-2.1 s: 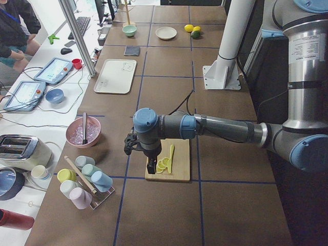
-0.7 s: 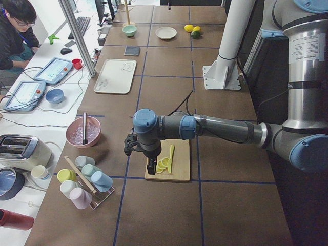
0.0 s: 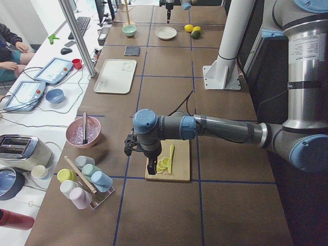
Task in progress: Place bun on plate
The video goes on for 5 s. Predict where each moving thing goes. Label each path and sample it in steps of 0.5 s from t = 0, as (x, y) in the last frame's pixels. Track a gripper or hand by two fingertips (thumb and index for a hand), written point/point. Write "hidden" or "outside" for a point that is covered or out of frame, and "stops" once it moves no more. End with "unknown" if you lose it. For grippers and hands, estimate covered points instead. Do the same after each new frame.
round cream plate: (166, 33) (166, 33) (166, 34) (165, 34) (164, 39) (160, 50) (157, 60) (158, 69) (161, 74) stops
hand on the right: (22, 48)/(25, 52) outside outside outside outside outside outside outside (35, 47)/(37, 50) outside outside
robot's right gripper: (168, 25)/(168, 22) (168, 30)/(168, 26) (168, 32)/(167, 28) (167, 31)/(167, 31) (163, 33)/(163, 33) (156, 41)/(156, 41) (155, 54)/(155, 54) (159, 66)/(160, 66) (162, 69)/(162, 69) (162, 69)/(162, 68) (153, 54)/(154, 50)

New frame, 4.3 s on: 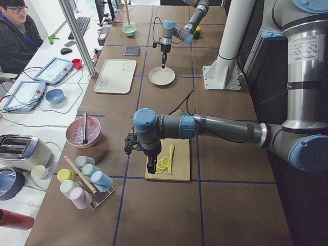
robot's left gripper: (154, 171)/(157, 153) (154, 171)/(157, 153) (153, 169)/(157, 152) (152, 166)/(155, 149) (142, 162)/(148, 146) (138, 159)/(145, 143) (144, 146)/(150, 132) (151, 136)/(154, 123) (158, 134)/(160, 122) (164, 135)/(166, 124) (166, 135)/(168, 127)
robot's right gripper: (163, 70)/(163, 69) (156, 62)/(158, 58) (149, 38)/(149, 33) (153, 16)/(151, 11) (165, 7)/(164, 3) (170, 6)/(169, 1) stops

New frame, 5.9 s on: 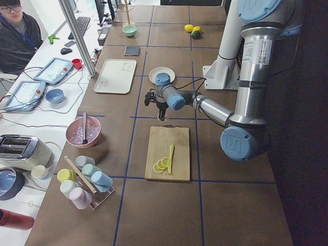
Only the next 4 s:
small white bun: (164, 117) (164, 104) (165, 91) (165, 78) (165, 77) (165, 77) hidden hidden (165, 77)
robot's left gripper: (163, 120)/(163, 116) (165, 95)/(165, 91) (166, 77)/(166, 74) (164, 78)/(164, 74) (163, 79)/(163, 71) (162, 82)/(163, 74) (151, 110)/(156, 99) (144, 156)/(151, 141) (149, 179)/(155, 162)

